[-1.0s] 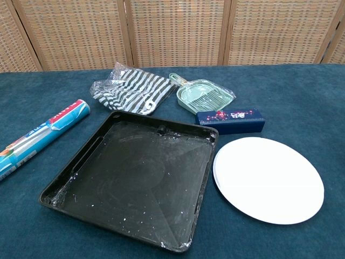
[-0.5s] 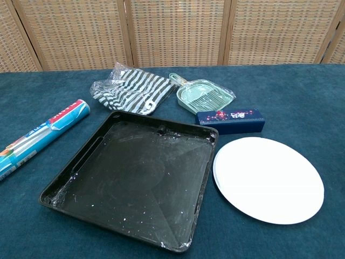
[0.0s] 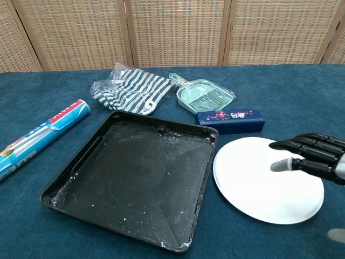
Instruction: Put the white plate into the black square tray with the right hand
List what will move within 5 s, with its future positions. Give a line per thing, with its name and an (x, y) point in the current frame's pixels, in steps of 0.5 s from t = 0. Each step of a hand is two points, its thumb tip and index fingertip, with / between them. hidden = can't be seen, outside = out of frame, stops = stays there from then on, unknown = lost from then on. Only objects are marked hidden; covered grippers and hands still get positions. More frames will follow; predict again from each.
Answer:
white round plate: (268, 180) (268, 180) (268, 177) (267, 162) (266, 151) (300, 116) (253, 89) (155, 104) (111, 139) (128, 154) (134, 166)
five-fingered robot hand: (329, 234)/(272, 168) (298, 229)/(247, 181) (291, 222)/(246, 179) (282, 190)/(253, 161) (287, 169)/(276, 159) (332, 117)/(322, 118) (281, 79)/(272, 76) (176, 87)/(168, 82) (126, 121)/(117, 118) (170, 142)/(100, 99) (266, 106)/(206, 66)

